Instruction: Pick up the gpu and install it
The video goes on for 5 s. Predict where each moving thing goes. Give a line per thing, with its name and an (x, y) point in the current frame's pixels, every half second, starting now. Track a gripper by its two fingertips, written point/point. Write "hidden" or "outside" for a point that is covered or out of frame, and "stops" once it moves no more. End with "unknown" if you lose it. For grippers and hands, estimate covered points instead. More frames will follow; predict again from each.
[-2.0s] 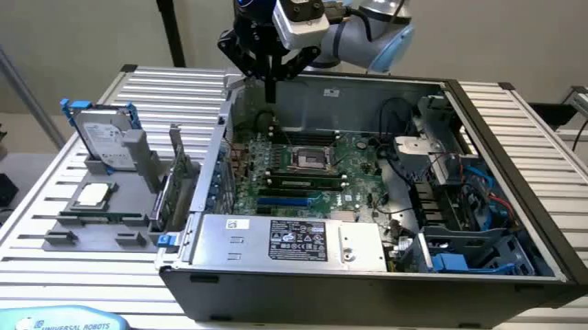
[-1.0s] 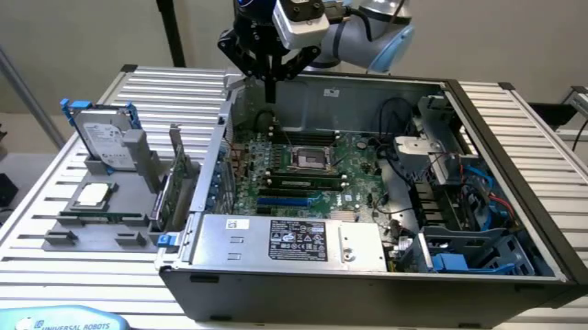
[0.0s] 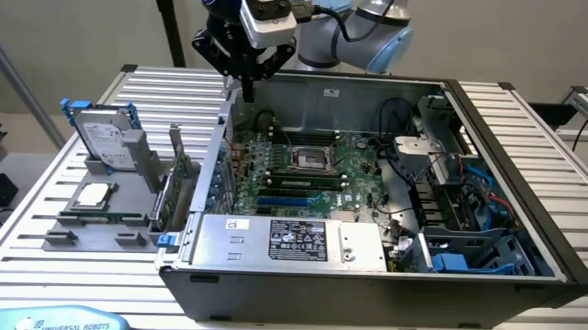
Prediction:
gripper: (251, 100)/(250, 100) (235, 101)/(234, 101) (219, 103)/(218, 103) (203, 106)/(202, 106) (188, 111)/(188, 111) (173, 115)/(172, 115) (158, 120)/(157, 120) (147, 124)/(147, 124) stops

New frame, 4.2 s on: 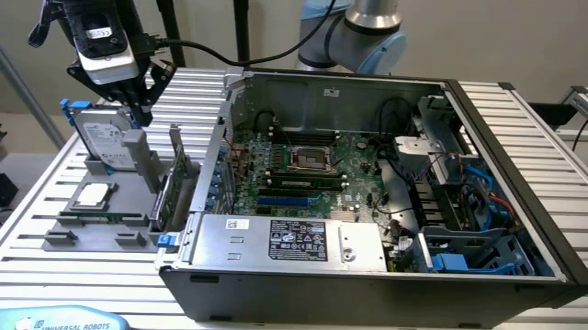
gripper: (147, 124)/(147, 124) (147, 124)/(147, 124) (150, 124)/(143, 124) (159, 124)/(135, 123) (162, 125)/(132, 124) (164, 130)/(134, 129) (165, 135)/(136, 133) (167, 140)/(138, 138) (170, 144)/(141, 142) (173, 148)/(144, 147) (175, 153)/(147, 152)

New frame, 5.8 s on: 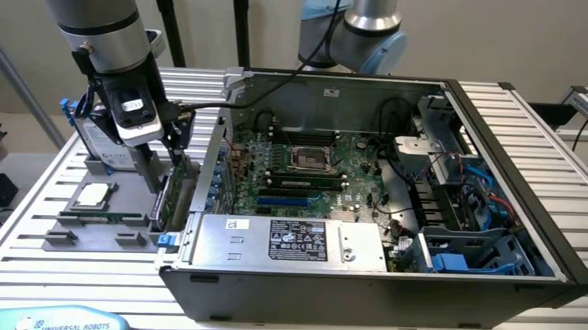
gripper: (178, 163)/(150, 161) (178, 169)/(151, 168) (179, 175)/(152, 173) (180, 179)/(153, 177) (178, 182)/(152, 180) (178, 184)/(152, 182) (180, 186)/(154, 185) (180, 187)/(157, 186) (179, 187)/(162, 186) stops

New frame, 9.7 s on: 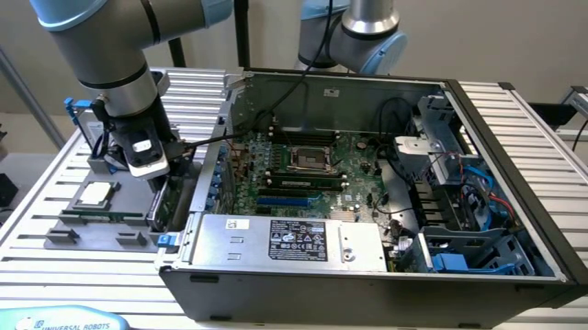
green graphics card: (169, 188) (167, 185) (165, 181) (162, 175) (158, 167) (154, 158) (151, 150) (151, 140) (154, 128) (165, 116) (178, 106)
gripper: (174, 188)/(165, 187) (174, 186)/(164, 185) (172, 181)/(162, 180) (169, 172)/(158, 172) (165, 162)/(154, 162) (162, 152)/(151, 152) (160, 141)/(148, 140) (160, 128)/(147, 128) (163, 115)/(151, 115) (174, 102)/(161, 101) (187, 89)/(173, 89)

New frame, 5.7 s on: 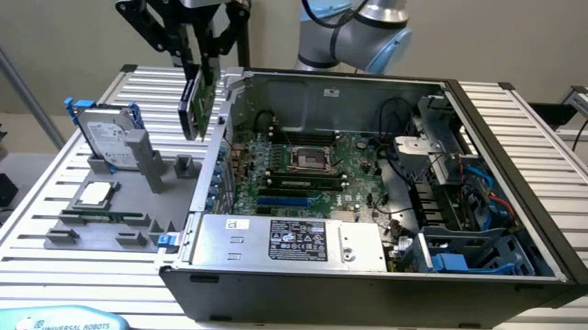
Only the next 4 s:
green graphics card: (199, 97) (218, 99) (236, 100) (254, 102) (272, 104) (291, 107) (308, 112) (319, 118) (325, 127)
gripper: (209, 82)/(195, 81) (226, 83)/(212, 82) (244, 86)/(230, 86) (262, 91)/(248, 90) (280, 96)/(267, 95) (297, 99)/(284, 98) (313, 103)/(301, 102) (324, 108)/(311, 108) (329, 114)/(317, 113)

